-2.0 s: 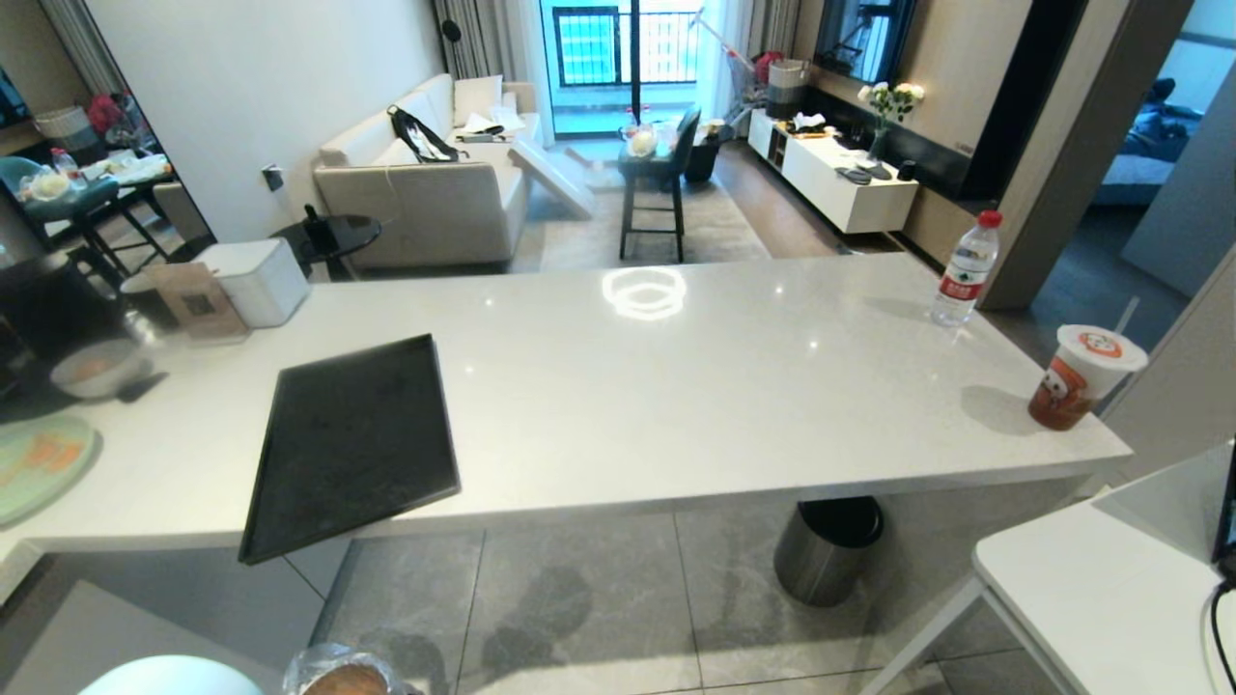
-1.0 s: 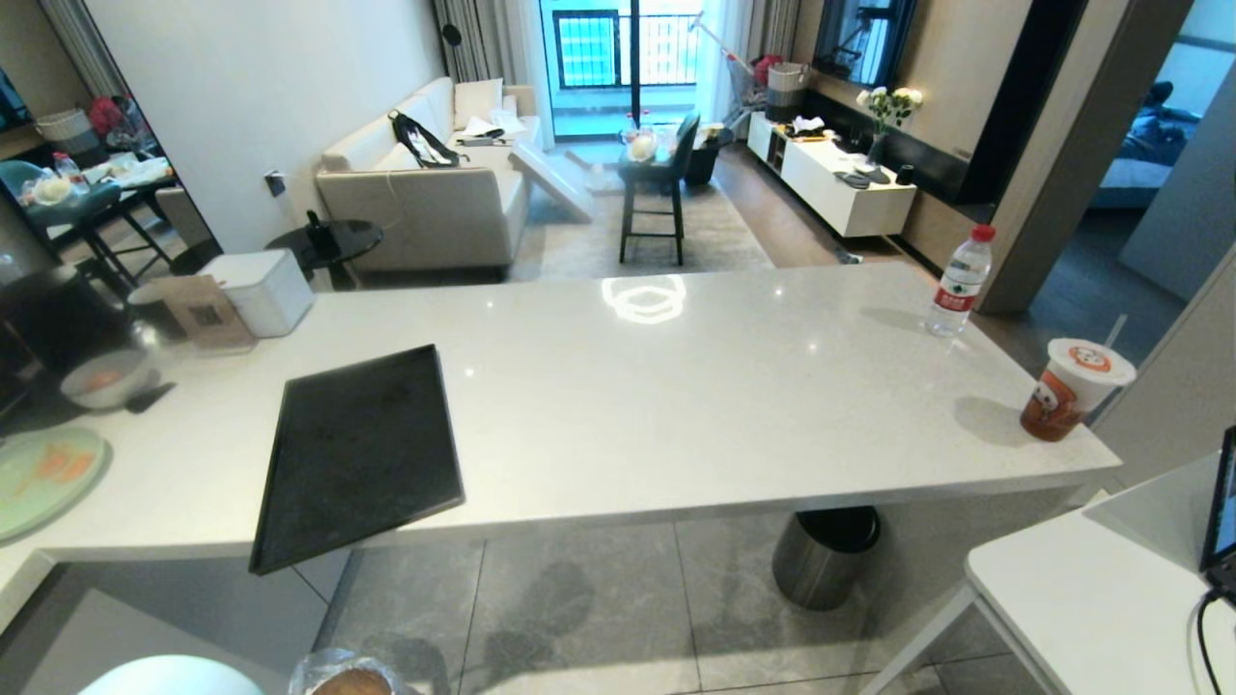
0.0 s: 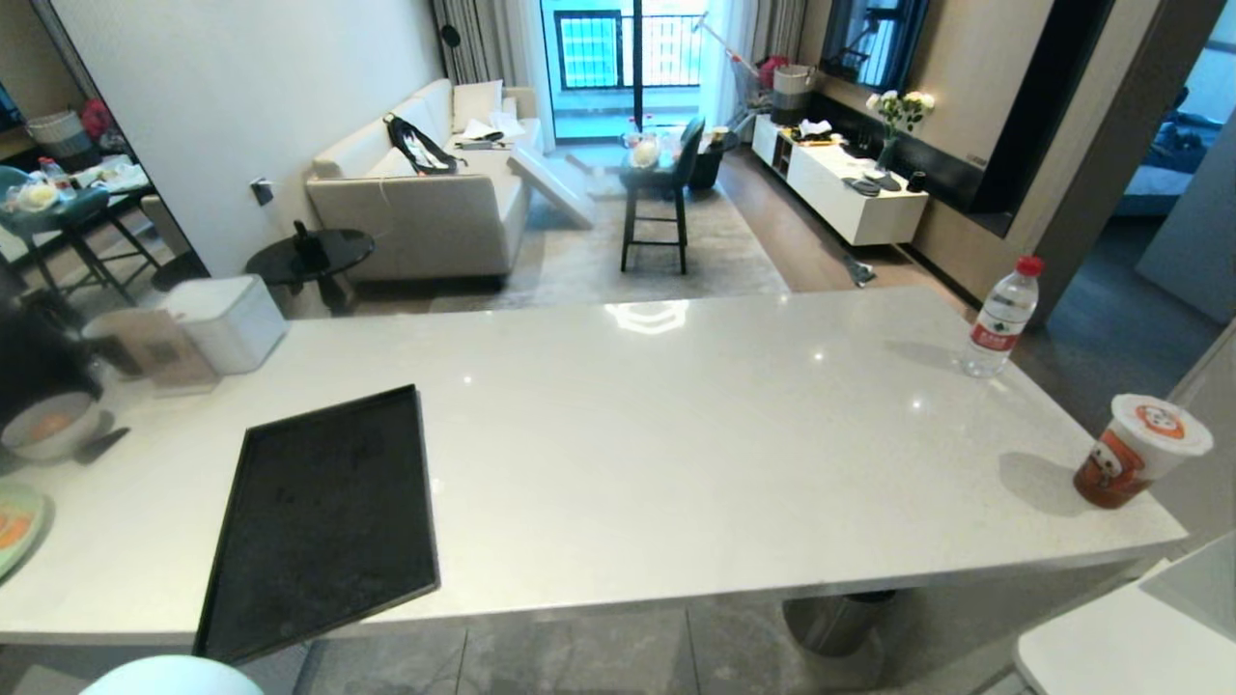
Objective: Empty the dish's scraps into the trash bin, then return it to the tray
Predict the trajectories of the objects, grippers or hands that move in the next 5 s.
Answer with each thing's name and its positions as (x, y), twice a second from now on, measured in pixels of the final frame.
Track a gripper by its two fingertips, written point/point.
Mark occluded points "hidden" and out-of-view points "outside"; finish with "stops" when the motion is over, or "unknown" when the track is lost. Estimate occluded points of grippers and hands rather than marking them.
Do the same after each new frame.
light blue bowl: (172, 683) (172, 683) (172, 683) (172, 683) (172, 683) (172, 683) (172, 683) (144, 680) (131, 653) (259, 593) (350, 556)
robot's left gripper: outside outside outside outside outside outside outside outside (20, 671)/(25, 672) (210, 570)/(214, 570) (348, 525)/(351, 525)

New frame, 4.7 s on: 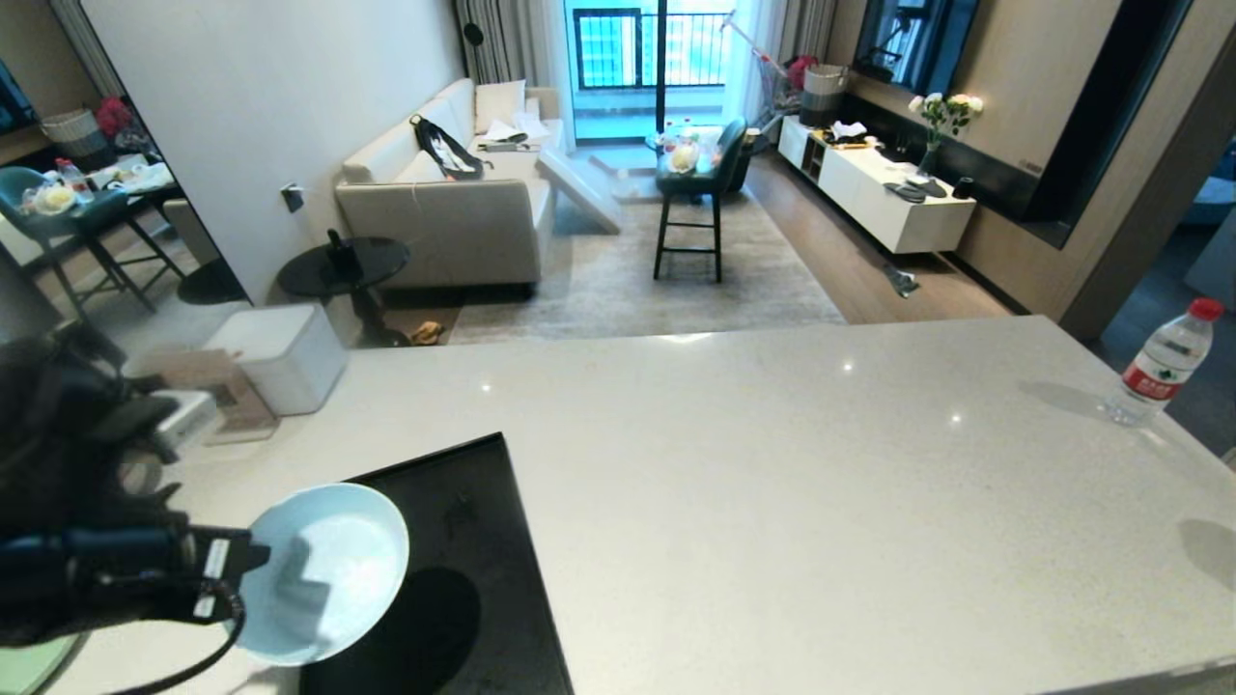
light blue bowl: (317, 573) (366, 548) (403, 530) (369, 559) (382, 563) (397, 550) stops
robot's left gripper: (267, 554)/(271, 554) (371, 512)/(374, 512) (363, 526)/(365, 526) (323, 562)/(326, 561) (343, 564)/(346, 564) (364, 549)/(366, 549) (364, 557)/(377, 554) (338, 536)/(393, 527) (277, 468)/(357, 455) (135, 468)/(203, 454) (102, 591)/(106, 590)

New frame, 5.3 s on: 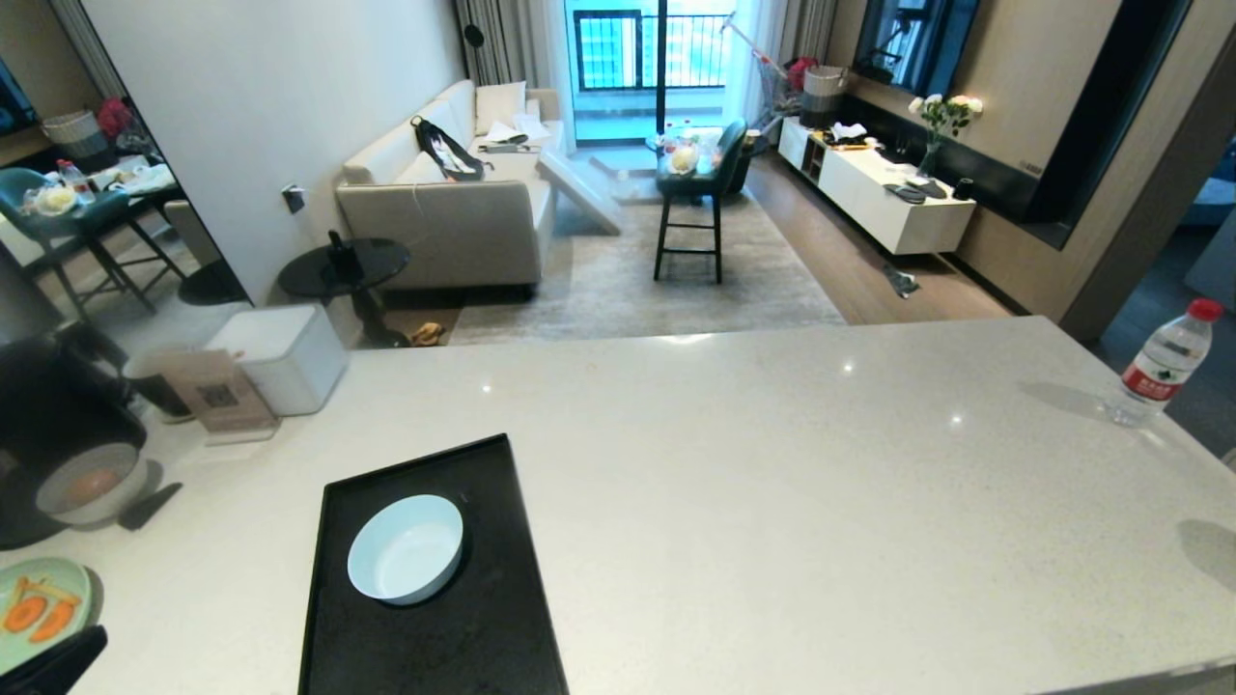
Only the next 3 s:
robot's left gripper: (104, 635)/(107, 635) outside outside stops

